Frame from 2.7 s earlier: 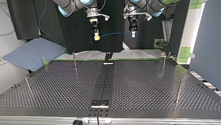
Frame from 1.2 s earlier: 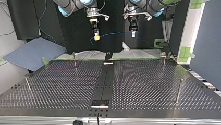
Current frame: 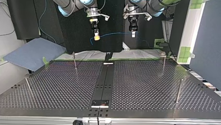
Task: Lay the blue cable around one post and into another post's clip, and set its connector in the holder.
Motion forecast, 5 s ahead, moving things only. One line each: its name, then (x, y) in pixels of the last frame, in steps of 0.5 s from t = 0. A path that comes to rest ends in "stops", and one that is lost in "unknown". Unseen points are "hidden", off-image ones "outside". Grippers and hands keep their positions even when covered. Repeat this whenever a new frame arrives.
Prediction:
blue cable: (123, 33) (123, 33) (123, 33) (123, 33) (123, 33) (123, 33) (124, 33) (125, 33) (126, 35) (127, 39) (127, 45)
robot's left gripper: (133, 36) (133, 36) (133, 36) (133, 36) (133, 36) (133, 37) (134, 36) (139, 33) (138, 35) (141, 44) (144, 50)
robot's right gripper: (97, 38) (97, 38) (97, 38) (97, 38) (97, 38) (97, 38) (98, 38) (102, 35) (103, 38) (103, 41) (99, 45)

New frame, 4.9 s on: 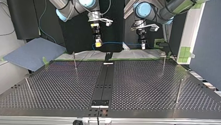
blue cable: (127, 44) (128, 51) (130, 54) (134, 58) (139, 61) (145, 62) (151, 66) (155, 73) (160, 79) (160, 80) (159, 80)
robot's left gripper: (143, 48) (147, 57) (152, 58) (160, 65) (173, 69) (188, 72) (204, 79) (203, 89) (213, 96) (209, 95) (203, 95)
robot's right gripper: (99, 44) (99, 51) (97, 55) (99, 58) (102, 60) (107, 61) (114, 65) (117, 72) (118, 75) (121, 75) (121, 77)

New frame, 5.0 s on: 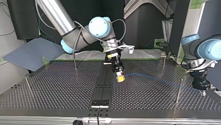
blue cable: (159, 80) (156, 81) (154, 81) (151, 80) (147, 79) (144, 79) (141, 79) (137, 79) (134, 78) (132, 75) (132, 73)
robot's left gripper: (203, 95) (195, 93) (189, 88) (185, 84) (183, 84) (185, 83) (181, 81) (174, 78) (173, 78) (171, 78) (170, 78)
robot's right gripper: (121, 77) (120, 77) (117, 77) (113, 75) (107, 74) (100, 71) (90, 68) (79, 64) (69, 60) (59, 55) (56, 45)

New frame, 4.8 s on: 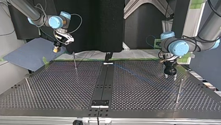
robot's left gripper: (171, 78) (169, 78) (168, 78) (166, 78) (165, 78) (166, 78) (171, 74) (173, 63) (174, 60) (183, 66) (189, 71)
robot's right gripper: (57, 49) (58, 39) (60, 40) (56, 46) (58, 47) (62, 46) (66, 46) stops

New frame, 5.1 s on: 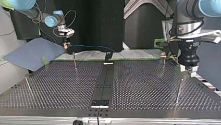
robot's left gripper: (188, 72) (187, 76) (197, 78) (193, 70) (190, 62) (191, 52) (190, 48) (189, 47) (189, 47) (180, 49) (157, 47)

